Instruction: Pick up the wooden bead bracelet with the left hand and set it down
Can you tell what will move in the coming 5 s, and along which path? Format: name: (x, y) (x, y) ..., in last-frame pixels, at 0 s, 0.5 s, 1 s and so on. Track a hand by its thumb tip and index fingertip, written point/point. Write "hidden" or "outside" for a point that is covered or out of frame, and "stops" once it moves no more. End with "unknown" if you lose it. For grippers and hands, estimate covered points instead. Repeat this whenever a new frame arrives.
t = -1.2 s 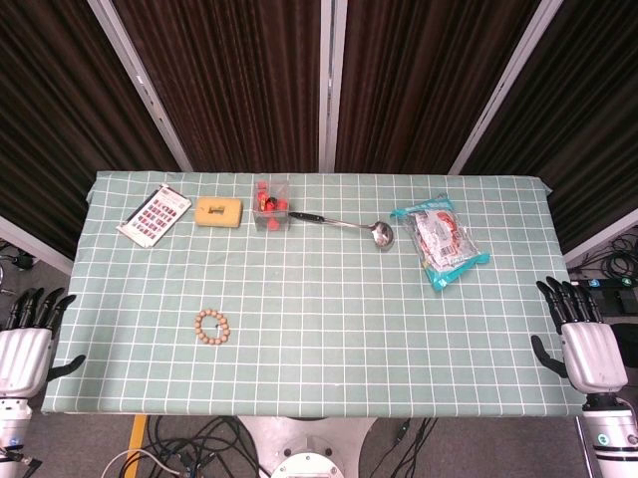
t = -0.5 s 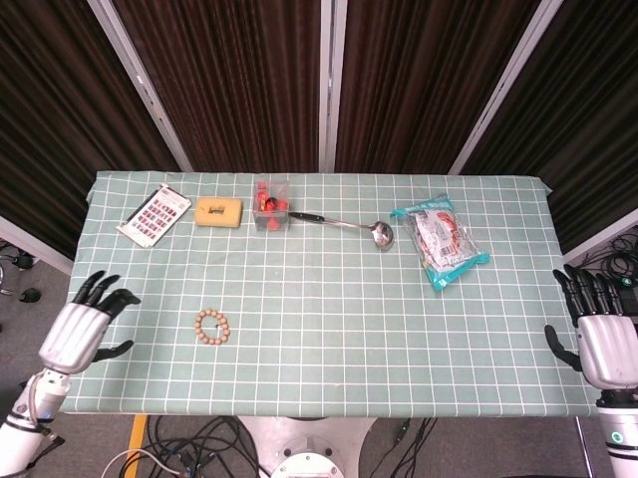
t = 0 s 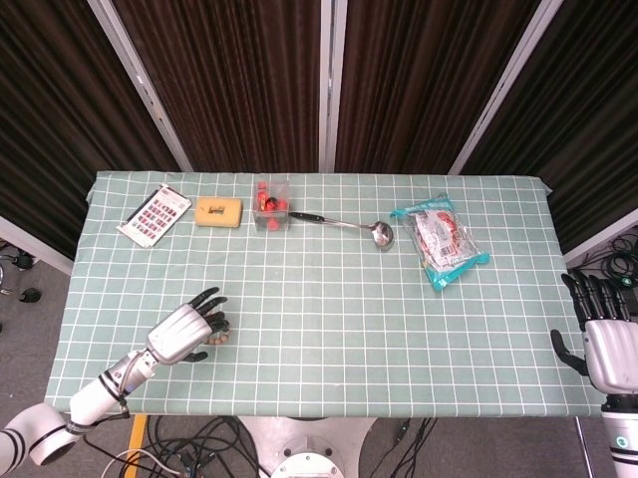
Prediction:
wooden bead bracelet: (211, 327) (211, 327) (211, 327) (214, 327) (218, 327) (223, 324) (232, 306) (235, 299) (227, 295) (220, 295) (221, 299)
left robot hand: (207, 355)/(227, 329) (209, 345)/(227, 329) (207, 341)/(218, 328) (208, 338)/(216, 329) (213, 337)/(217, 330) (220, 332)/(221, 326) (231, 310)/(231, 307) (243, 301)/(237, 306) (234, 292)/(233, 301) (224, 290)/(222, 306) (223, 289)/(221, 313)
right robot hand: (553, 331)/(562, 275) (553, 332)/(562, 276) (550, 332)/(559, 277) (550, 333)/(559, 278) (550, 334)/(560, 278) (551, 334)/(562, 278) (557, 332)/(571, 273) (562, 331)/(577, 272) (567, 327)/(585, 268) (568, 327)/(586, 267) (579, 324)/(598, 264)

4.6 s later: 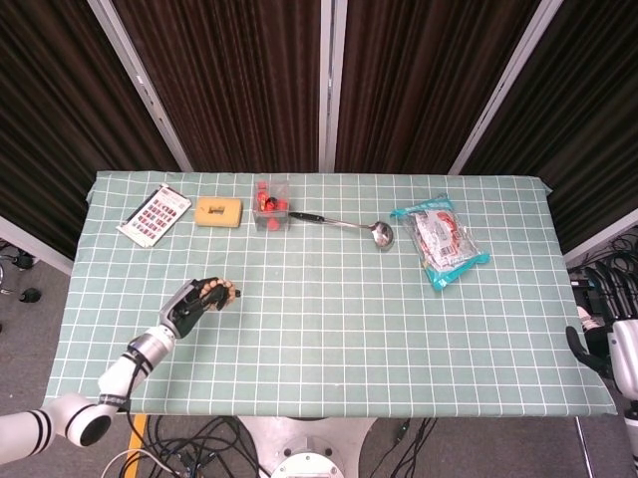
wooden bead bracelet: (218, 295) (221, 300) (224, 304) (229, 306) (231, 306) (233, 307) (241, 304) (243, 298) (240, 292) (240, 291) (251, 304)
left robot hand: (222, 290)/(219, 308) (223, 289)/(221, 314) (224, 289)/(223, 320) (228, 291)/(225, 322) (229, 293)/(228, 322) (232, 292)/(234, 322) (236, 292)/(240, 322) (236, 288)/(244, 317) (235, 291)/(242, 302) (221, 294)/(220, 276) (167, 279)/(150, 240)
right robot hand: (568, 327)/(586, 267) (581, 323)/(601, 264) (591, 321)/(611, 261) (587, 323)/(606, 263) (590, 323)/(609, 263) (592, 323)/(611, 263) (592, 323)/(611, 263) (592, 323)/(611, 263) (588, 325)/(608, 265) (580, 330)/(599, 269) (568, 340)/(583, 278)

